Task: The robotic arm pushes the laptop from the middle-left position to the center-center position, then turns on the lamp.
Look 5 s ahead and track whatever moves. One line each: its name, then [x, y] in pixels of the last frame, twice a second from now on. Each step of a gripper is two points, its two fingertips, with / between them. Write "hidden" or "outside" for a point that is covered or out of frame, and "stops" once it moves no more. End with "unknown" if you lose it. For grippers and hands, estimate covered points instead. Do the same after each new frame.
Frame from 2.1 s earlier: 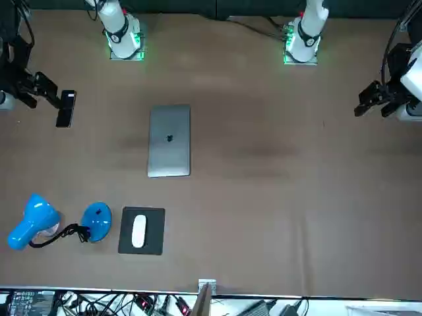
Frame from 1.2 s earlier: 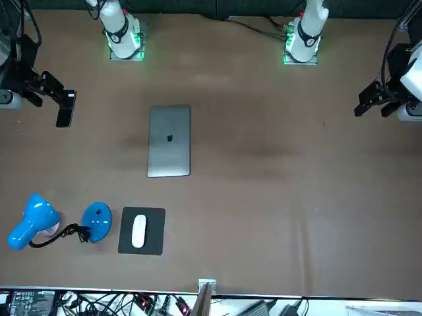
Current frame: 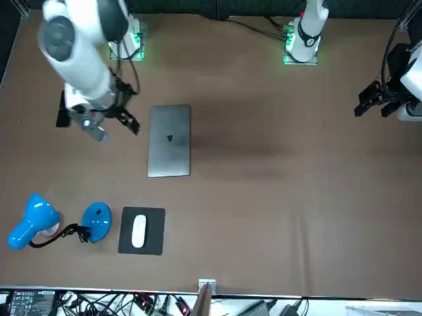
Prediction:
left gripper: [136, 132]/[134, 130] [173, 140]/[171, 140] [179, 148]/[177, 147] [183, 149]/[181, 148] [186, 150]/[184, 149] [189, 149]/[188, 148] [191, 149]/[190, 148] [193, 149]/[192, 148] [193, 149]/[191, 148] [189, 149]/[188, 148] [183, 149]/[182, 149]

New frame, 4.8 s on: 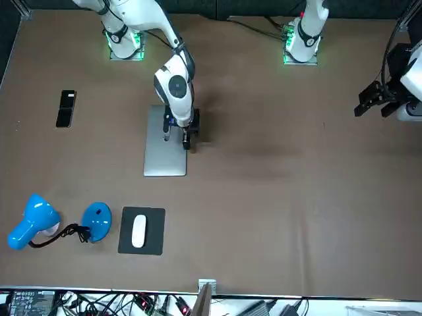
silver laptop: [166, 140] [158, 140] [150, 141] [143, 142] [135, 141] [127, 141] [123, 141] stops
left gripper: [187, 149]/[186, 149] [179, 149]/[178, 149] [171, 151]/[170, 150] [163, 153]/[162, 153] [155, 154]/[154, 153] [146, 154]/[145, 153] [141, 153]/[140, 153] [140, 153]/[138, 152] [140, 156]/[138, 155] [143, 167]/[141, 167] [141, 174]/[139, 174]

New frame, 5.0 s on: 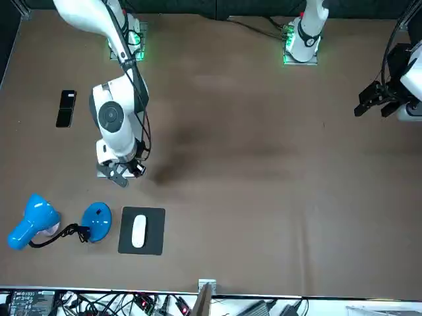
left gripper: [141, 174]/[139, 174] [125, 184]/[123, 184] [108, 194]/[106, 195] [105, 200]/[103, 201] [102, 205]/[100, 205] [101, 206]/[99, 207] [101, 208]/[99, 208] [100, 209]/[98, 210] [99, 210]/[97, 211] [100, 208]/[98, 208] [103, 196]/[101, 197]

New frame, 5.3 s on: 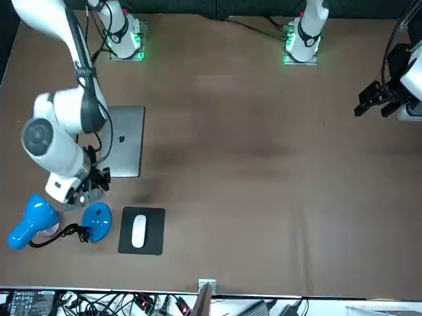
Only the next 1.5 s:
left gripper: [105, 184]/[102, 186] [99, 159]/[74, 159] [83, 139]/[58, 140] [68, 118]/[42, 120]

